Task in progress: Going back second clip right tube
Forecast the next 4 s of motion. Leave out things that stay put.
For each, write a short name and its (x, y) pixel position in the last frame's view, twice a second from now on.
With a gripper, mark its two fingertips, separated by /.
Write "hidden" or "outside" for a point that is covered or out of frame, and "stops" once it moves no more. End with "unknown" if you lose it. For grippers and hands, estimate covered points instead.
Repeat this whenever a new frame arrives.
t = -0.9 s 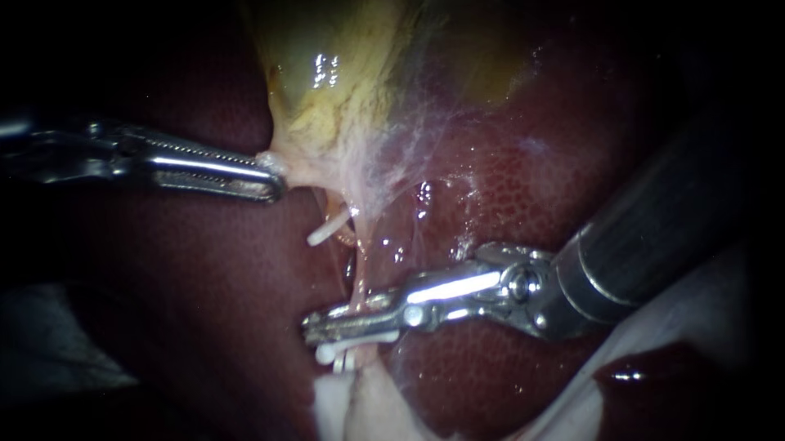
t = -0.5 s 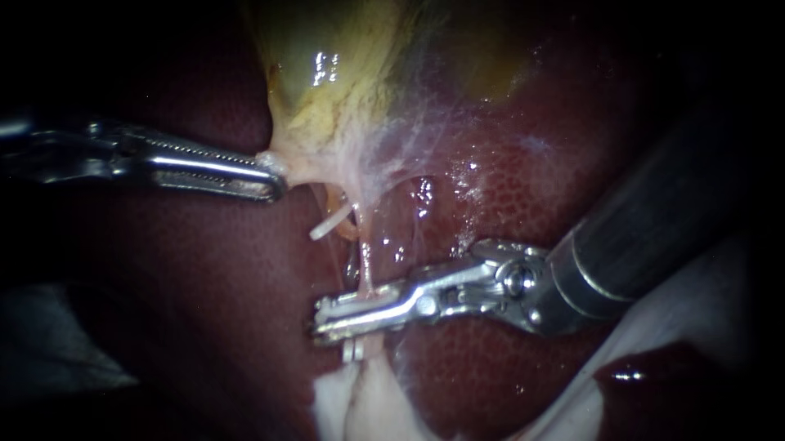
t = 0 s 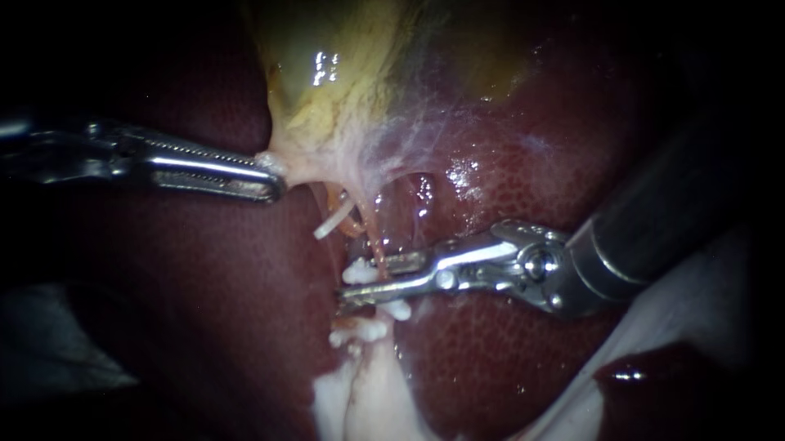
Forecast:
white surgical clip: (373, 277) (380, 281) (381, 282) (373, 295) (366, 299) (366, 294) stops
white surgical clip: (383, 303) (388, 306) (388, 308) (378, 316) (370, 317) (370, 312) (370, 311) stops
right gripper: (345, 269)/(339, 296) (361, 268)/(355, 299) (363, 267)/(356, 298) (350, 275)/(341, 321) (339, 272)/(331, 330) (362, 255)/(356, 314) (422, 230)/(416, 298) (468, 213)/(463, 290) (472, 213)/(467, 290)

